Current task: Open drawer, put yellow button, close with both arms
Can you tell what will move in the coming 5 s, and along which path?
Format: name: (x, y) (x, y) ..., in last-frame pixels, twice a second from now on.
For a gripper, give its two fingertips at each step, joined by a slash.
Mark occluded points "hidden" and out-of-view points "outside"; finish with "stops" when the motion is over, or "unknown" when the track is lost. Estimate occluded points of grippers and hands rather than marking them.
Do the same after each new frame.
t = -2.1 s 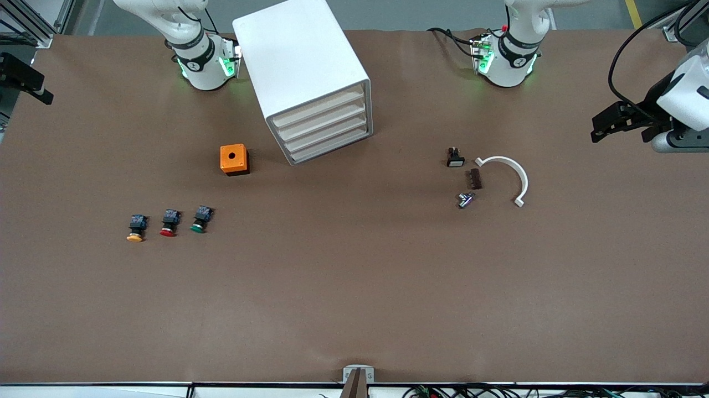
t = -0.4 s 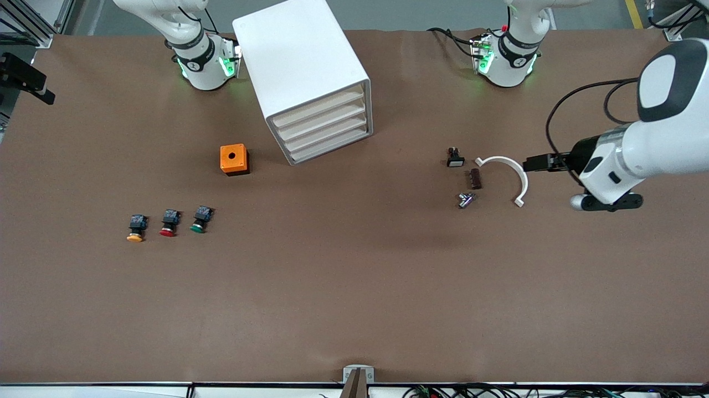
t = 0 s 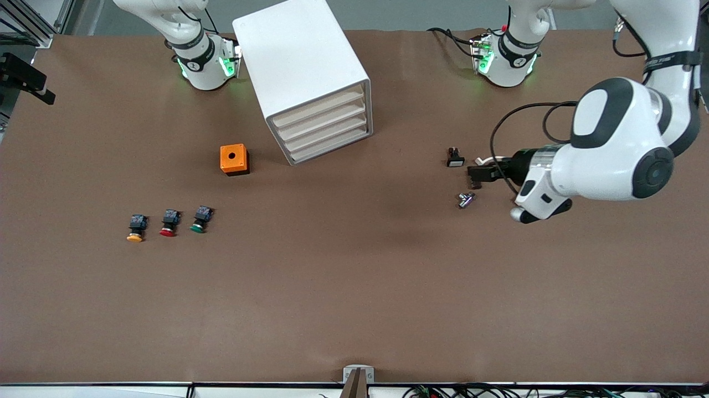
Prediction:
robot's left gripper: (470, 171)/(502, 163) (428, 180)/(456, 163) (398, 187)/(421, 163) (382, 170)/(396, 141) (369, 160)/(375, 131) (354, 140)/(359, 113) (343, 127)/(345, 109) (337, 113)/(339, 97) (334, 102)/(334, 93) stops
robot's right gripper: (3, 101)/(52, 100) (3, 101)/(52, 100) (3, 101)/(52, 100) (3, 101)/(52, 100) (3, 101)/(52, 100) (3, 101)/(51, 100) outside/(49, 102) outside/(47, 103) outside/(47, 103) outside/(45, 103) (25, 143)/(66, 146)

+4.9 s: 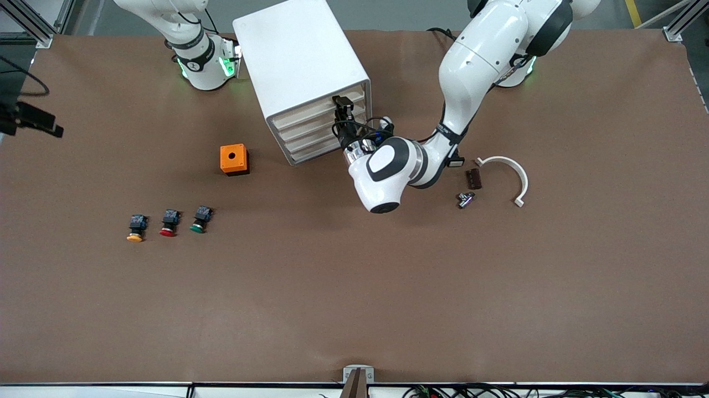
yellow push button: (136, 228) (136, 228) (136, 228) (136, 228) (136, 228) (136, 228) (136, 228) (130, 223) (117, 214) (104, 204) (118, 164)
white drawer: (308, 76) (315, 93) (321, 107) (327, 120) (329, 126) stops
robot's left gripper: (334, 100)/(334, 96) (340, 114)/(340, 110) (350, 130)/(350, 126) (357, 145)/(358, 140) (358, 150)/(359, 141) (355, 165)/(363, 138) (360, 182)/(377, 152) (373, 192)/(396, 165) (389, 216)/(413, 197) (407, 226)/(435, 214) (428, 242)/(460, 233)
robot's right gripper: (17, 132)/(60, 133) (26, 165)/(63, 171) (55, 191)/(88, 195) (77, 210)/(108, 214) (97, 223)/(127, 226) (111, 226)/(140, 228) (121, 221)/(148, 223) (127, 220)/(151, 222) (131, 222)/(143, 222) (106, 197)/(118, 199) (124, 149)/(135, 155)

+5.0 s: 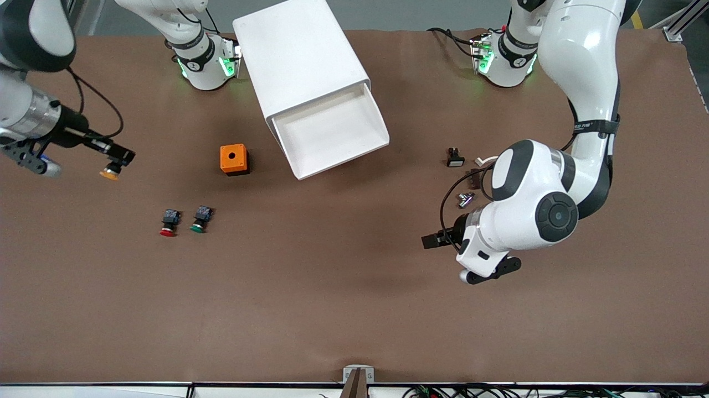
yellow push button: (114, 166) (200, 135) (265, 117) (295, 131) (318, 141) (331, 145) (337, 145) stops
robot's left gripper: (427, 241)/(458, 232) (447, 250)/(483, 242) (446, 245)/(482, 238) (446, 245)/(482, 237) (447, 246)/(483, 238) (448, 248)/(483, 237) (446, 251)/(476, 231) (444, 249)/(468, 224) (436, 232)/(462, 208) (400, 211)/(429, 191) (373, 201)/(404, 185)
robot's right gripper: (121, 151)/(132, 157) (210, 119)/(220, 129) (274, 105)/(283, 115) (306, 119)/(314, 130) (326, 131)/(333, 142) (338, 135)/(345, 147) (343, 133)/(349, 145) (340, 129)/(353, 151) (289, 148)/(316, 171) (182, 181)/(219, 193) (75, 178)/(115, 178)

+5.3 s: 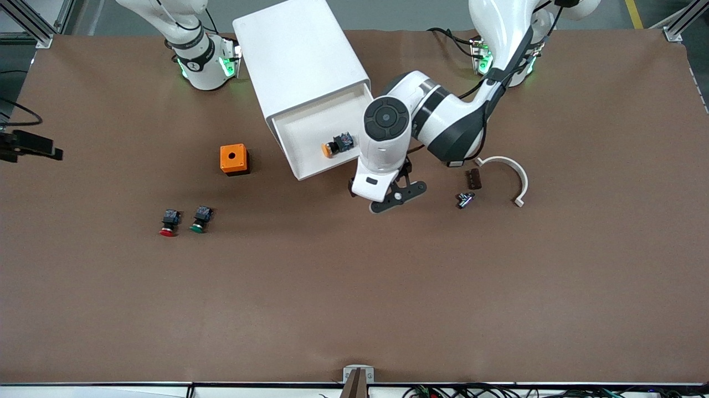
yellow push button: (338, 145) (338, 145) (336, 142) (331, 134) (324, 122) (320, 112) (318, 106) hidden hidden hidden hidden
white drawer: (329, 126) (329, 126) (328, 124) (323, 115) (318, 102) (315, 92) (312, 86) (308, 77) stops
robot's left gripper: (362, 192)/(393, 179) (348, 179)/(379, 167) (337, 167)/(368, 156) (328, 157)/(359, 148) (317, 145)/(348, 136) (311, 137)/(341, 127) (307, 130)/(337, 120) (305, 123)/(334, 113) (304, 121)/(334, 112) (306, 124)/(335, 114) (314, 139)/(344, 127)
robot's right gripper: (17, 157)/(59, 155) outside/(41, 142) outside/(12, 135) outside/(15, 122) outside/(30, 120) outside/(41, 113) outside/(40, 112) outside/(41, 111) outside/(46, 111) (1, 111)/(52, 109) (1, 109)/(51, 107)

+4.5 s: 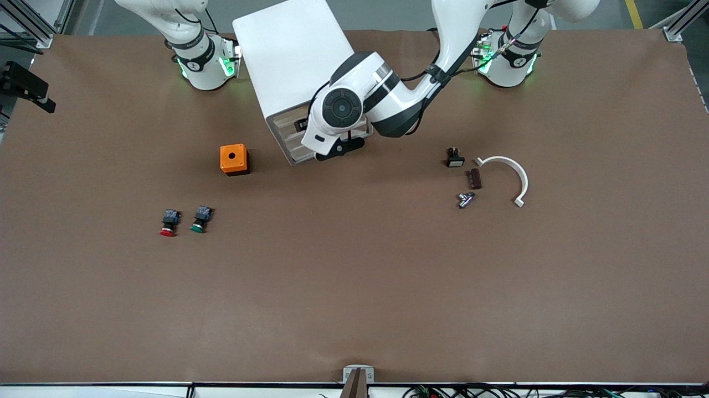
robot's left gripper: (306, 125)/(335, 114) (316, 141)/(345, 128) (335, 164)/(364, 148) (367, 192)/(394, 172) (391, 203)/(420, 186) (437, 201)/(471, 194) (514, 163)/(550, 164) (551, 155)/(589, 156) (580, 166)/(621, 166) (610, 168)/(656, 168) (610, 170)/(657, 171)

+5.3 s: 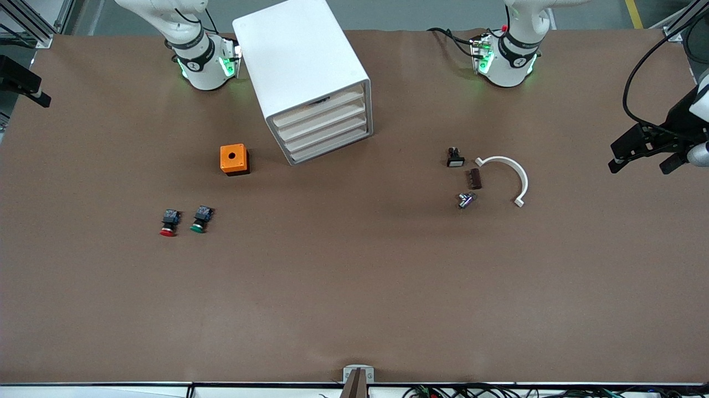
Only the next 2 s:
robot's left gripper: (613, 170)/(660, 171) (608, 169)/(655, 170) (601, 161)/(647, 162) (595, 156)/(640, 156) (596, 155)/(641, 155)

